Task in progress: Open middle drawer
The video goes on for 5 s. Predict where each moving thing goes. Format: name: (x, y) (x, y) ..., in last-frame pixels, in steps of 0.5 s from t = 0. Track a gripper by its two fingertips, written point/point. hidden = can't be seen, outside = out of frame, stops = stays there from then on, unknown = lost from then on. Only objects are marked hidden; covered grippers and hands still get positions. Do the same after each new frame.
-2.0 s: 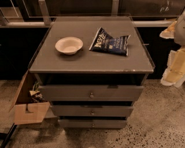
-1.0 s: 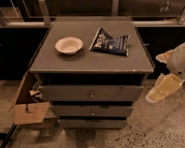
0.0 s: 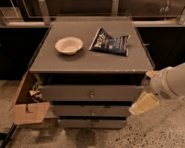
robot gripper: (147, 74)/(130, 111) (144, 84)/(125, 118) (136, 92)/(119, 124) (131, 99)/(122, 116) (126, 106)/(125, 108) (125, 108)/(124, 110) (123, 112)/(122, 114) (119, 115)/(118, 117) (113, 116)/(112, 118) (113, 117)/(112, 119) (113, 118)/(112, 120)

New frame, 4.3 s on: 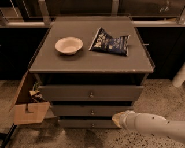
robot gripper: (113, 116)/(112, 118) (113, 118)/(112, 120) (112, 115)/(111, 117) (111, 112)/(110, 114) (111, 111)/(110, 113) (111, 109)/(110, 111) (111, 108)/(111, 110) (112, 107)/(112, 109) (112, 106)/(112, 108) (113, 104)/(112, 106) (113, 103)/(112, 105)

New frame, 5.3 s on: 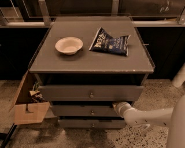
gray drawer with metal knob: (92, 109) (92, 110) (92, 111) (92, 112) (92, 113) (92, 114) (92, 114) (92, 114) (92, 114) (92, 115) (92, 116)
robot gripper: (114, 103)/(113, 104) (114, 103)/(113, 104) (113, 103)/(112, 105) (113, 104)/(112, 106) (114, 106)/(113, 107) (116, 108)/(115, 109) (118, 108)/(117, 110) (117, 109)/(116, 111) (116, 108)/(115, 110) (114, 107)/(113, 109) (112, 109)/(111, 111)

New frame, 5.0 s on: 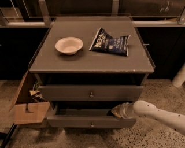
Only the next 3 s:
gray drawer with metal knob: (92, 116) (92, 119) (92, 120) (92, 123) (91, 126) stops
robot gripper: (112, 109)/(111, 111) (114, 113)/(113, 115) (115, 116)/(114, 118) (117, 119)/(114, 123) (119, 119)/(114, 130) (124, 114)/(115, 133) (126, 112)/(116, 135)

